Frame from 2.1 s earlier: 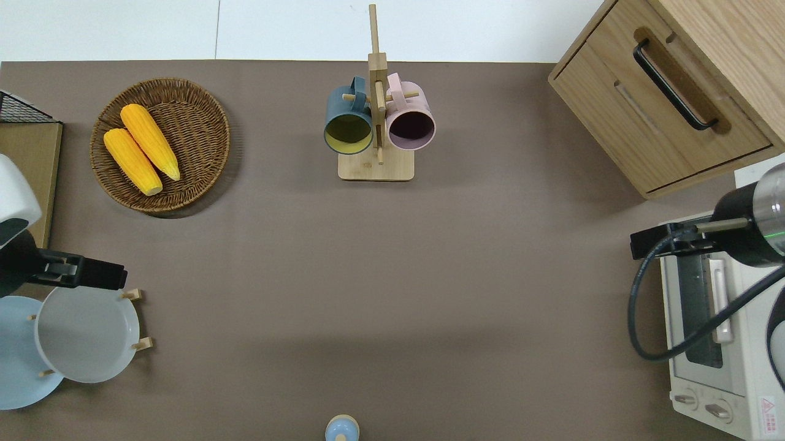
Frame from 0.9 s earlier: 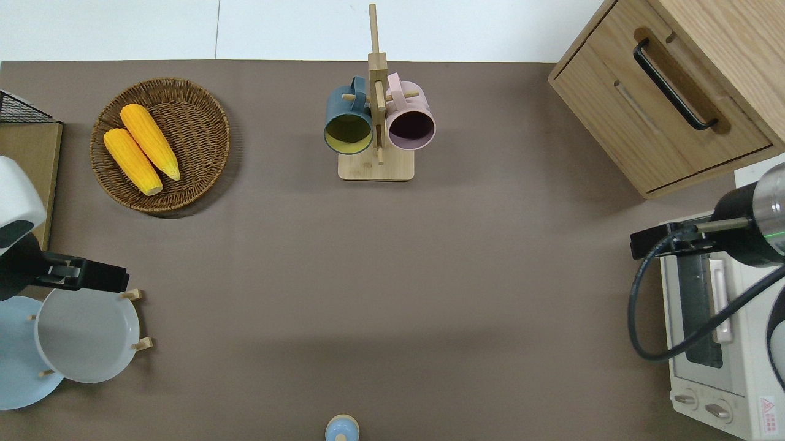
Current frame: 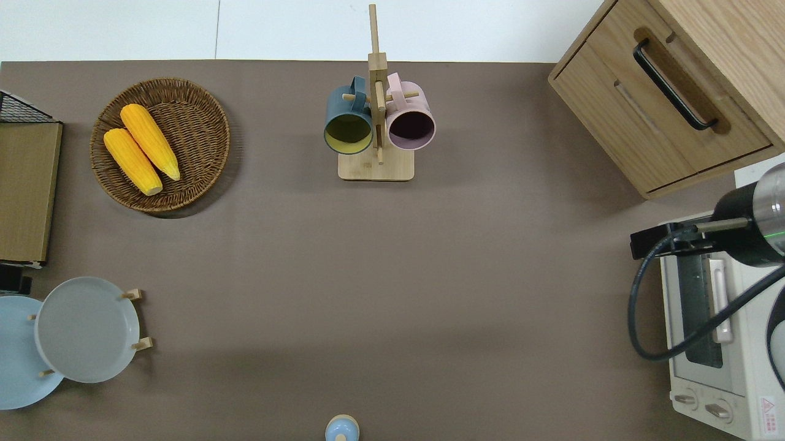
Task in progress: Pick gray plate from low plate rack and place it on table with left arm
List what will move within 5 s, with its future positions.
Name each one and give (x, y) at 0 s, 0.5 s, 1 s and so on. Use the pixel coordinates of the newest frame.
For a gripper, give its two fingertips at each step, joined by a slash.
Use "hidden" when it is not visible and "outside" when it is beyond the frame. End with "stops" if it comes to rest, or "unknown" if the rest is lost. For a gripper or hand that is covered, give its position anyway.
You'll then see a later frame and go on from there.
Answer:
gray plate: (87, 330) (87, 330) (87, 330) (87, 330) (87, 330) (87, 330) (87, 330) (87, 329) (79, 326) (56, 322) (39, 331)
robot's left gripper: (27, 287)/outside (25, 299)/outside (57, 320)/outside (68, 332)/(7, 339) (84, 333)/(26, 339) (91, 333)/(34, 338) (82, 333)/(53, 336) (69, 334)/(64, 334) (67, 331)/(62, 332) (32, 325)/(26, 325) (11, 335)/(5, 336)

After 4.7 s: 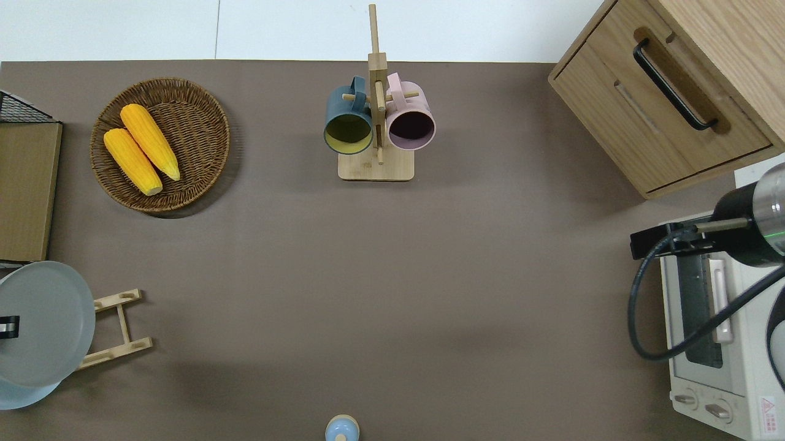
gray plate: (39, 325) (41, 336) (81, 342) (112, 352) (125, 365) (139, 368) (156, 363) (176, 358) (195, 354) (210, 351) (220, 349)
robot's left gripper: (14, 329)/(8, 330) (15, 341)/(9, 342) (56, 351)/(51, 352) (94, 351)/(90, 352) (102, 365)/(99, 365) (118, 366)/(117, 365) (138, 358)/(135, 358) (160, 355)/(158, 355) (179, 351)/(176, 351) (195, 346)/(192, 346) (202, 346)/(199, 346)

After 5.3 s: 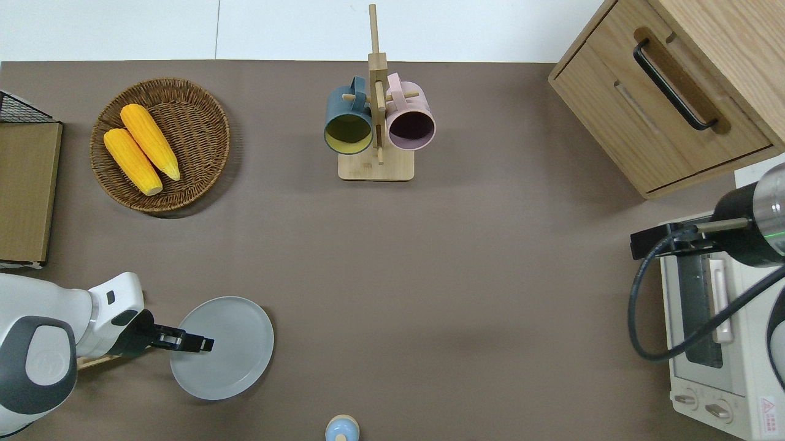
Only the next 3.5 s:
robot's left gripper: (211, 345)/(196, 342) (206, 336)/(173, 328) (189, 322)/(154, 314) (127, 304)/(80, 297) (82, 291)/(20, 283) (88, 300)/(15, 290) (138, 298)/(67, 286) (147, 274)/(79, 265)

